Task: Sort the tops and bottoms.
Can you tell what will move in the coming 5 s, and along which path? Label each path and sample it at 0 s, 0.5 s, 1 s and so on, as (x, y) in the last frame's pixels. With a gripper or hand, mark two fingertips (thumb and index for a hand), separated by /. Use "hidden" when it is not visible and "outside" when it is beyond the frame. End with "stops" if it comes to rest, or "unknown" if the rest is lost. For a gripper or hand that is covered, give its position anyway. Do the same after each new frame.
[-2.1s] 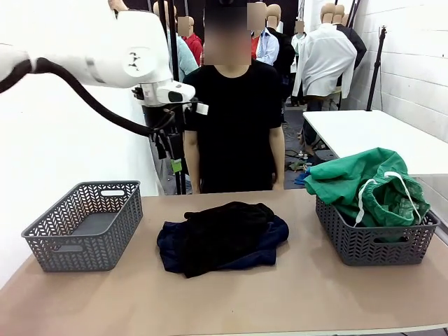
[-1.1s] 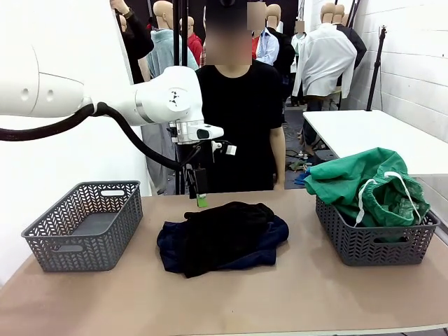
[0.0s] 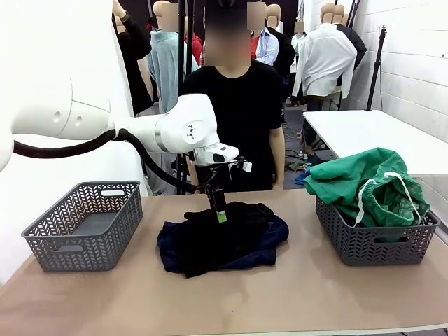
black garment: (224, 234) (224, 234) (224, 234) (224, 234) (224, 234) (224, 233) (224, 224) (223, 205) (223, 159) (226, 119) (224, 113)
robot's left gripper: (223, 223)/(216, 210) (223, 226)/(217, 213) (221, 228)/(215, 217) (220, 227)/(217, 222) (220, 223)/(220, 222) (223, 218)/(223, 218) (226, 205)/(225, 205) (226, 157)/(226, 156) (219, 87)/(219, 87) (218, 30)/(218, 30) (217, 28)/(216, 28)

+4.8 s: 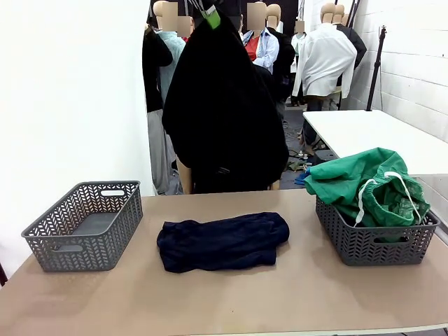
black garment: (225, 112) (223, 114) (227, 115) (226, 114) (225, 114) (225, 114) (225, 114) (266, 94) (314, 89) (318, 90) (332, 96)
human hand: outside outside (345, 112)/(357, 107) (350, 127)/(365, 137) (346, 131)/(360, 144) (339, 130)/(353, 144) (342, 132)/(355, 148) (346, 133)/(357, 148) (346, 133)/(358, 148) (346, 133)/(358, 148) (337, 136)/(348, 149)
robot's left gripper: (216, 24)/(215, 24) (218, 32)/(218, 32) (218, 31)/(217, 31) (218, 31)/(217, 31) (218, 31)/(217, 31) (218, 31)/(217, 31) (218, 31)/(217, 31) (267, 3)/(267, 3) (318, 1)/(317, 1) (320, 2)/(319, 2) (339, 13)/(338, 13)

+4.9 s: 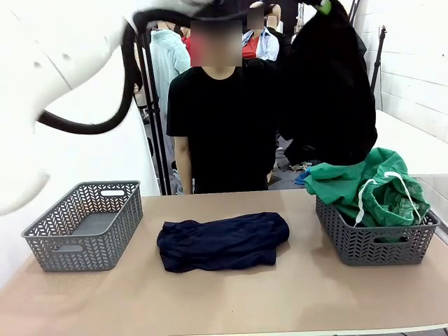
black garment: (327, 90) (350, 120) (359, 140) (360, 153) (362, 161) (361, 181) (361, 195) stops
human hand: (344, 133)/(356, 147) (308, 151)/(316, 159) outside outside outside outside outside outside outside outside outside
robot's left gripper: (331, 6)/(330, 6) (377, 45)/(376, 45) (388, 86)/(387, 85) (388, 85)/(387, 85) (397, 101)/(397, 100) (385, 143)/(384, 143) (395, 181)/(395, 181) (392, 183)/(384, 179) (385, 170)/(370, 160) (336, 132)/(316, 122) (332, 123)/(309, 115)

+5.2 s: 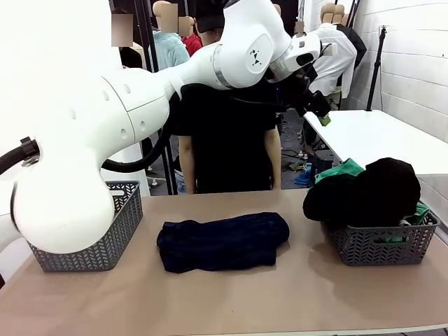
robot's left gripper: (330, 123)/(308, 114) (328, 121)/(306, 112) (246, 53)/(222, 38) (185, 40)/(155, 31) (175, 49)/(145, 55) (162, 96)/(133, 103) (148, 94)/(119, 100) (87, 116)/(55, 124) (90, 123)/(59, 131) stops
robot's right gripper: outside outside outside outside outside outside outside outside outside outside (406, 88)/(396, 114)

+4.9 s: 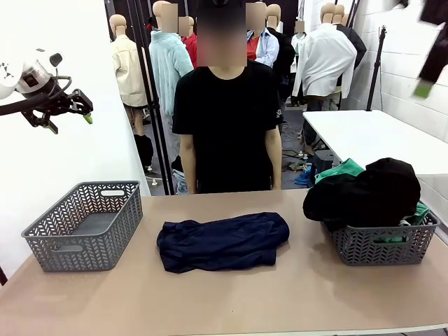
robot's right gripper: (434, 72)/(415, 98) (376, 112)/(374, 136) (375, 104)/(375, 129) (267, 115)/(280, 135) (250, 154)/(262, 170) (250, 157)/(262, 173) (248, 183)/(256, 200) (236, 233)/(239, 251) (236, 235)/(238, 254) (234, 240)/(235, 256) (235, 245)/(235, 252)

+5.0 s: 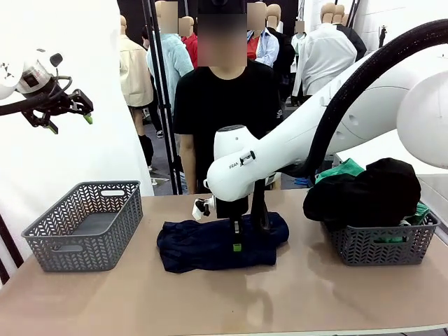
navy blue garment: (222, 243) (222, 243) (223, 240) (265, 194) (261, 160) (262, 151) (262, 152) (262, 152) (262, 152) (262, 152) (281, 134)
human hand: outside outside outside outside outside outside (349, 99)/(362, 97) (347, 130)/(361, 141) (341, 131)/(355, 143) (336, 129)/(350, 141) (345, 131)/(359, 145)
robot's right gripper: (235, 245)/(235, 252) (235, 246)/(235, 248) (243, 211)/(244, 213) (264, 143)/(264, 145) (268, 100)/(268, 101) (268, 96)/(268, 98) (268, 97)/(268, 98) (268, 97)/(268, 98) (268, 97)/(268, 98) (268, 97)/(268, 98) (293, 78)/(293, 80)

